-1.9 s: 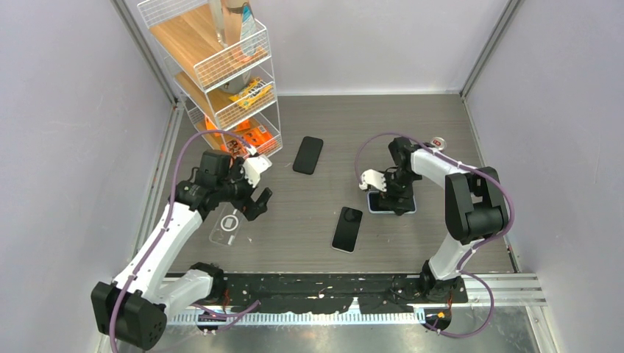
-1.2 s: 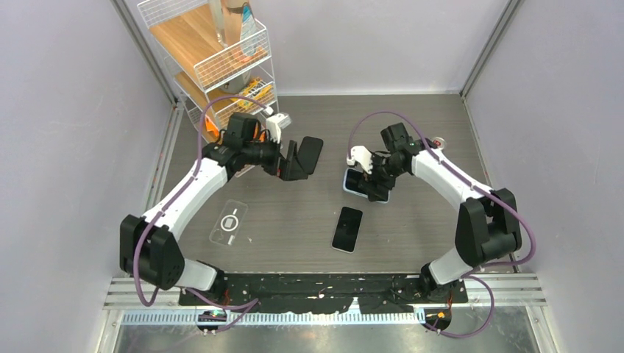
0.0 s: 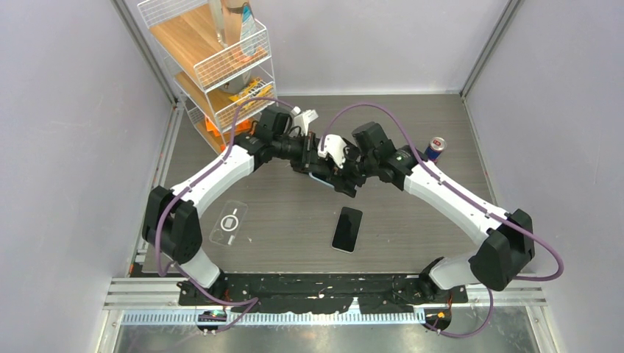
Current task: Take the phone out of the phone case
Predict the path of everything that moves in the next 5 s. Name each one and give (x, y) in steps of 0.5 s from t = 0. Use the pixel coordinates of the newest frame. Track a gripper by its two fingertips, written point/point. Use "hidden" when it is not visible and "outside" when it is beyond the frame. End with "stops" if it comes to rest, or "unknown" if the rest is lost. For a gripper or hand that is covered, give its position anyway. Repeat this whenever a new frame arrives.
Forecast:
black smartphone: (331, 177) (326, 176) (315, 181) (308, 187) (306, 191) (305, 191) (307, 192) (311, 193) (315, 194) (316, 196) (322, 195)
light blue phone case: (331, 177) (326, 176) (315, 181) (308, 187) (306, 191) (305, 191) (307, 192) (311, 193) (315, 194) (316, 196) (322, 195)
robot's left gripper: (329, 172)/(330, 172) (321, 172)/(323, 172) (303, 178)/(304, 180) (297, 187)/(297, 190) (297, 190)/(298, 192) (297, 189)/(298, 192) (298, 187)/(299, 194) (294, 173)/(300, 198) (301, 175)/(304, 191) (307, 180)/(307, 181) (312, 178)/(312, 178)
robot's right gripper: (337, 188)/(345, 165) (339, 186)/(350, 158) (337, 188)/(344, 155) (331, 201)/(330, 171) (324, 200)/(321, 183) (322, 206)/(320, 196) (321, 202)/(320, 199) (327, 203)/(327, 200) (332, 204)/(332, 200) (334, 205)/(333, 201) (339, 204)/(339, 200)

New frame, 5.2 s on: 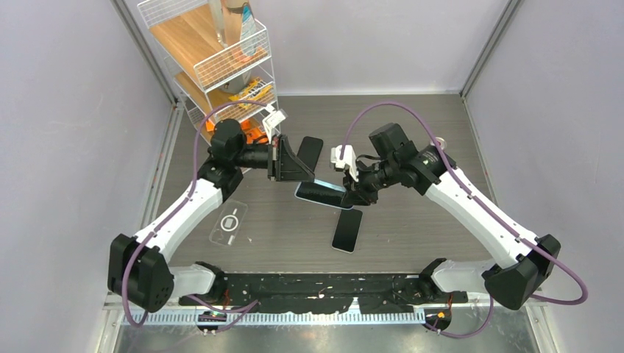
robot's left gripper: (315, 176)/(315, 177) (320, 174)/(320, 174) (322, 174)/(322, 174) (323, 173)/(323, 173) (298, 167)/(301, 181) (293, 194)/(292, 218) (301, 199)/(300, 211) (303, 201)/(303, 205) (306, 205)/(305, 209) (307, 211)/(306, 215) (306, 212)/(304, 216)
robot's right gripper: (342, 203)/(342, 200) (349, 201)/(349, 197) (352, 200)/(352, 196) (353, 201)/(353, 197) (348, 197)/(348, 193) (342, 201)/(342, 197) (341, 203)/(340, 199) (341, 202)/(340, 198) (343, 206)/(342, 202) (343, 214)/(343, 211) (342, 217)/(341, 214)

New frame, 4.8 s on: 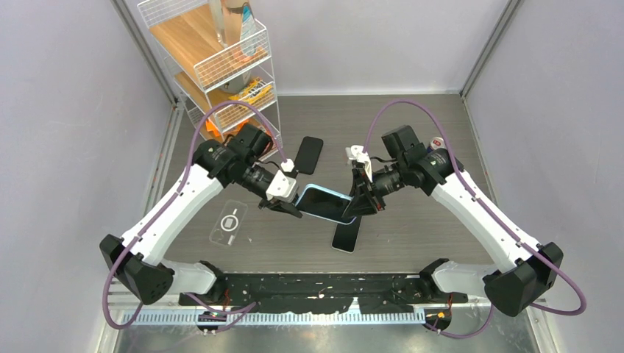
black smartphone: (326, 204) (326, 206) (324, 207) (326, 203) (328, 198) (328, 196) (329, 193) (330, 190) (334, 194) (333, 201) (330, 205)
light blue phone case: (326, 204) (326, 205) (325, 206) (327, 202) (329, 197) (330, 194) (331, 191) (332, 189) (336, 193) (335, 198) (335, 202)
robot's left gripper: (306, 211)/(304, 215) (305, 209)/(302, 213) (305, 202)/(303, 206) (310, 197)/(309, 201) (302, 185)/(296, 210) (297, 189)/(294, 217) (304, 191)/(302, 212) (317, 192)/(316, 204) (321, 198)/(321, 200) (319, 205)/(319, 207) (318, 207)/(318, 208)
robot's right gripper: (342, 216)/(341, 213) (342, 218)/(341, 215) (341, 222)/(340, 219) (343, 223)/(342, 220) (347, 209)/(346, 206) (347, 207)/(347, 204) (347, 207)/(346, 204) (346, 206)/(345, 202) (348, 212)/(346, 189) (334, 190)/(334, 172) (329, 189)/(329, 176)

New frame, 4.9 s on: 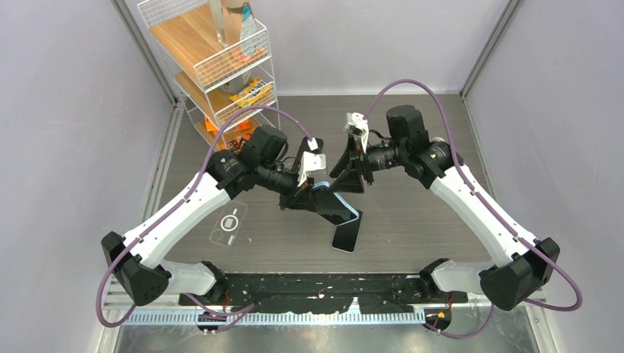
black smartphone: (331, 205) (319, 206) (307, 207) (291, 213) (291, 215) (302, 216) (310, 221) (318, 223) (321, 224) stops
light blue phone case: (334, 202) (336, 199) (337, 196) (344, 195) (355, 195) (362, 194) (365, 192) stops
robot's left gripper: (318, 206)/(318, 208) (319, 205)/(319, 207) (314, 202)/(314, 204) (273, 214)/(273, 215) (280, 207)/(280, 208) (302, 211)/(302, 212) (309, 213)/(309, 214) (312, 215)/(312, 216) (313, 213)/(314, 216) (312, 213)/(314, 219) (314, 208)/(317, 216)
robot's right gripper: (329, 189)/(329, 176) (326, 187)/(327, 175) (326, 182)/(326, 179) (344, 177)/(345, 174) (355, 182)/(357, 179) (365, 176)/(367, 173) (369, 174)/(371, 172) stops

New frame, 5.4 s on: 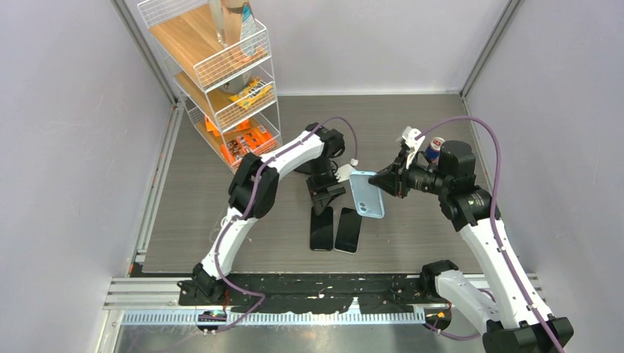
light blue phone case: (367, 194) (360, 200) (331, 203) (292, 212) (259, 222) stops
robot's left gripper: (315, 202)/(320, 213) (288, 169)/(298, 190) (258, 164)/(273, 192) (238, 155)/(258, 183) (234, 155)/(255, 183) (233, 157)/(255, 184) (233, 158)/(255, 185) (235, 160)/(256, 188) (235, 161)/(257, 188) (246, 160)/(268, 183) (269, 158)/(291, 175)
robot's right gripper: (371, 179)/(372, 176) (366, 184)/(367, 181) (332, 186)/(333, 184) (286, 186)/(287, 186) (265, 204)/(266, 204) (263, 207)/(265, 208) (263, 207)/(268, 209) (264, 205)/(275, 205) (269, 198)/(288, 191) (289, 167)/(312, 157) (320, 152)/(345, 145)

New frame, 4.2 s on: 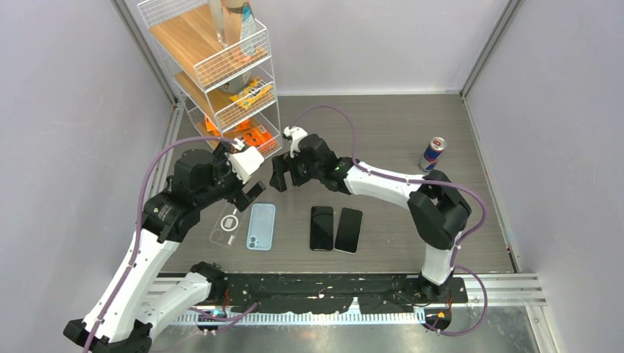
black phone with dark rim: hidden hidden (308, 155) (308, 155) (308, 155) (308, 155) (310, 156) (312, 159) (318, 165) stops
robot's left gripper: (236, 161)/(259, 187) (255, 158)/(277, 179) (278, 154)/(301, 169) (292, 152)/(315, 162) (292, 160)/(315, 168) (295, 159)/(317, 166) (295, 167)/(316, 173) (298, 168)/(310, 171) (312, 187)/(322, 190) (311, 189)/(328, 196) (285, 179)/(305, 195)
robot's right gripper: (272, 184)/(293, 173) (308, 159)/(332, 150) (323, 149)/(348, 141) (353, 130)/(380, 128) (363, 130)/(389, 131) (364, 128)/(390, 130) (364, 127)/(388, 131) (363, 127)/(387, 132) (361, 130)/(385, 134) (361, 133)/(385, 137) (341, 150)/(365, 147)

